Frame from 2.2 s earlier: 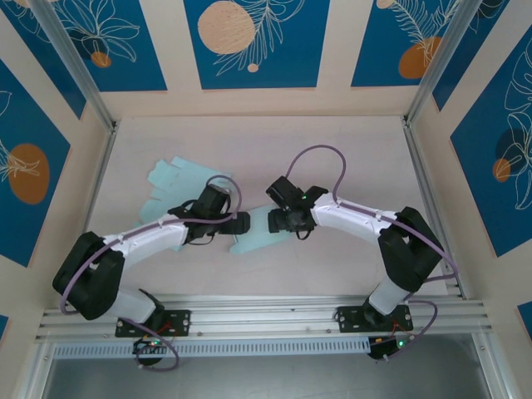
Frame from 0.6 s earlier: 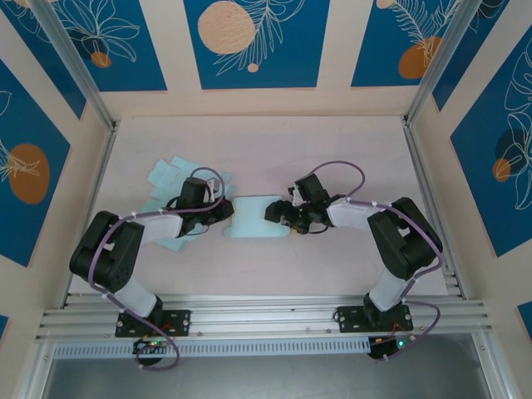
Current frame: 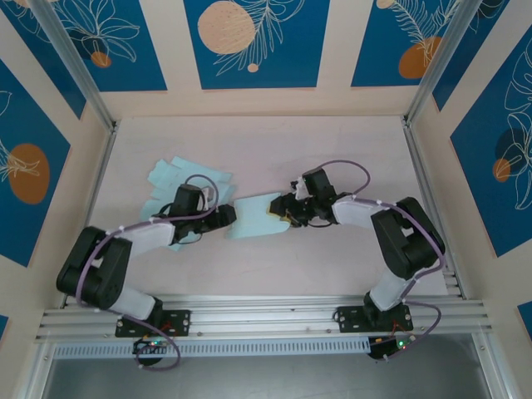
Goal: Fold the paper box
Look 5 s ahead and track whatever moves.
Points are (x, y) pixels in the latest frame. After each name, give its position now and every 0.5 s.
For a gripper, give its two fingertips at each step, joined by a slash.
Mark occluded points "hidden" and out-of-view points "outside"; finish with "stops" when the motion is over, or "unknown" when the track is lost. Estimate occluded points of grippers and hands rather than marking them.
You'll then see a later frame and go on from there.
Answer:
light blue paper box: (258, 216) (275, 211) (276, 212) (277, 213) (275, 207) (280, 202) (279, 208) (278, 209) (279, 208) (280, 205) (279, 203)
robot's left gripper: (218, 221)/(234, 215) (245, 204)/(261, 232) (252, 206)/(259, 232) (256, 214)/(258, 225) (250, 206)/(253, 217) (262, 199)/(263, 209) (261, 204)/(261, 214) (260, 203)/(260, 216) (261, 203)/(261, 214) stops
robot's right gripper: (269, 211)/(278, 218) (289, 205)/(294, 215) (289, 209)/(294, 220) (291, 209)/(295, 221) (318, 188)/(326, 209) (322, 193)/(338, 205) (310, 191)/(328, 193) (305, 195)/(322, 193) (303, 198)/(311, 197) (302, 196)/(309, 196) (304, 194)/(305, 194)

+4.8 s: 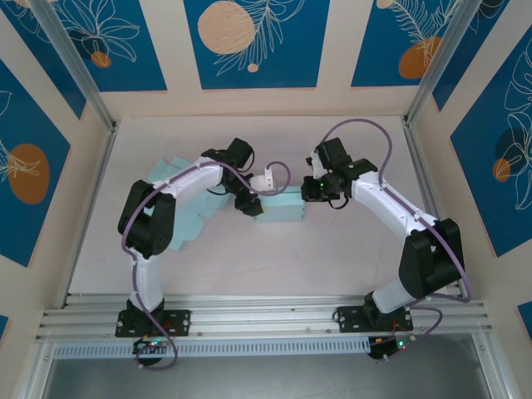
robot's right gripper: (304, 195)/(306, 195) (300, 192)/(300, 192) (303, 187)/(315, 186) (302, 191)/(315, 187) (304, 192)/(306, 191) (304, 192)/(305, 192) (302, 192)/(303, 192) (294, 192)/(307, 190) (298, 185)/(305, 184) (302, 189)/(303, 188) (302, 188)/(302, 188)

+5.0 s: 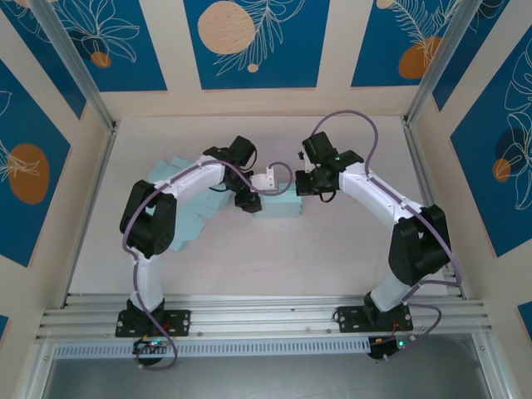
light blue paper box: (278, 200) (277, 199) (275, 199) (272, 200) (270, 202) (268, 201) (268, 200) (268, 202) (268, 204) stops
robot's left gripper: (260, 198)/(261, 209) (260, 198)/(261, 209) (259, 190)/(263, 211) (245, 170)/(255, 188) (238, 185)/(245, 191) (242, 188)/(242, 188) (243, 189)/(244, 190) (242, 194)/(246, 194) (243, 198)/(245, 199) (244, 200)/(249, 200) (242, 205)/(247, 205)
robot's right gripper: (302, 188)/(302, 188) (301, 188)/(301, 188) (300, 187)/(300, 187) (296, 188)/(296, 188) (294, 189)/(295, 189) stops

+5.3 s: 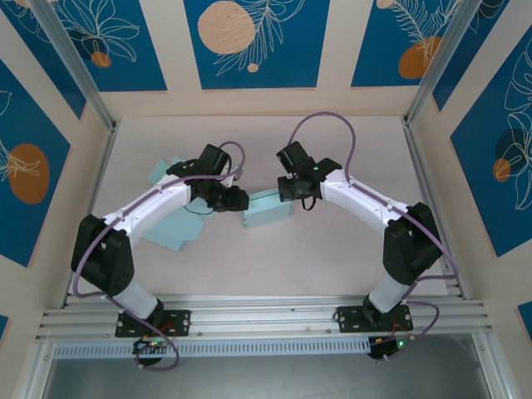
robot's left gripper: (239, 208)/(247, 208) (239, 211)/(245, 211) (239, 213)/(245, 213) (241, 211)/(245, 211) (241, 211)/(243, 211) (240, 213)/(240, 213) (239, 211)/(241, 211) (230, 206)/(247, 207) (225, 187)/(245, 188) (235, 187)/(243, 186) (237, 187)/(239, 186)

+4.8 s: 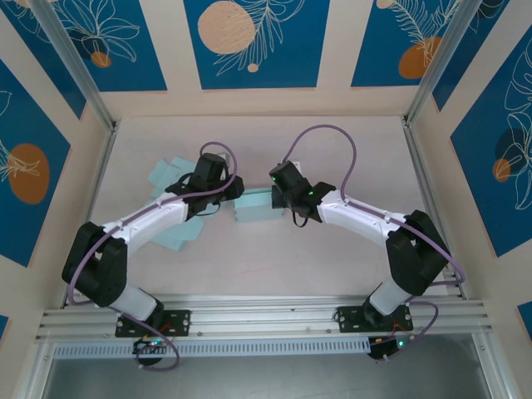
robot's left gripper: (236, 187)/(241, 186) (237, 186)/(238, 186) (235, 192)/(241, 189) (219, 207)/(235, 201) (210, 214)/(227, 210) (227, 208)/(236, 206) (231, 205)/(239, 204) (215, 200)/(232, 200) (225, 202)/(240, 202) (230, 202)/(238, 201) (229, 204)/(234, 203)

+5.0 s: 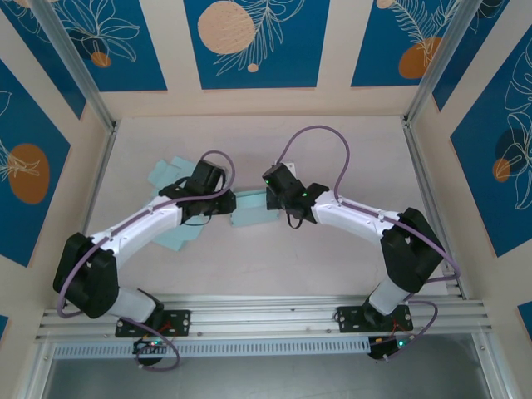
robot's left gripper: (229, 204)/(233, 204) (229, 203)/(229, 203) (228, 200)/(228, 200) (228, 198)/(228, 198) (232, 195)/(232, 195) (233, 193)/(233, 193) (216, 200)/(238, 199) (214, 212)/(241, 210) (217, 201)/(236, 191) (225, 198)/(231, 193) (223, 200)/(229, 194)
robot's right gripper: (278, 194)/(279, 194) (278, 194)/(278, 194) (274, 204)/(287, 203) (280, 191)/(299, 195) (274, 171)/(293, 179) (271, 184)/(288, 192) (271, 185)/(281, 191) (267, 184)/(277, 190) stops

